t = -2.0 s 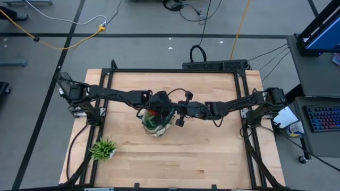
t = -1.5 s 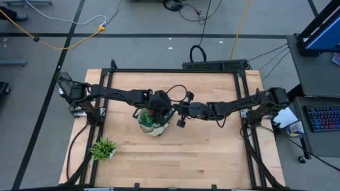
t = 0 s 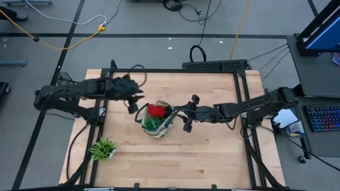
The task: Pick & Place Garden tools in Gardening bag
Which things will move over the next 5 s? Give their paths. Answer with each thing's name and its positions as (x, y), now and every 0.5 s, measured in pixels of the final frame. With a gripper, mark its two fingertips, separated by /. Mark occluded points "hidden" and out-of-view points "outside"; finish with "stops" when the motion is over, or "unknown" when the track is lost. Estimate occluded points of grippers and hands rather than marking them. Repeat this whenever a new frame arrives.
robot's left gripper: (144, 92)/(145, 96) (129, 90)/(130, 91) (119, 89)/(119, 89) (118, 92)/(118, 92) (117, 97)/(117, 97) (120, 104)/(120, 104) (125, 110)/(125, 110) (129, 114)/(129, 115) (130, 114)/(130, 115) stops
robot's right gripper: (176, 113)/(178, 107) (181, 111)/(182, 106) (189, 104)/(189, 104) (200, 100)/(200, 100) (206, 106)/(206, 106) (215, 107)/(215, 107) (217, 109)/(217, 109) (219, 109)/(219, 109) (218, 110)/(218, 110) (216, 111)/(216, 111) (215, 113)/(215, 113)

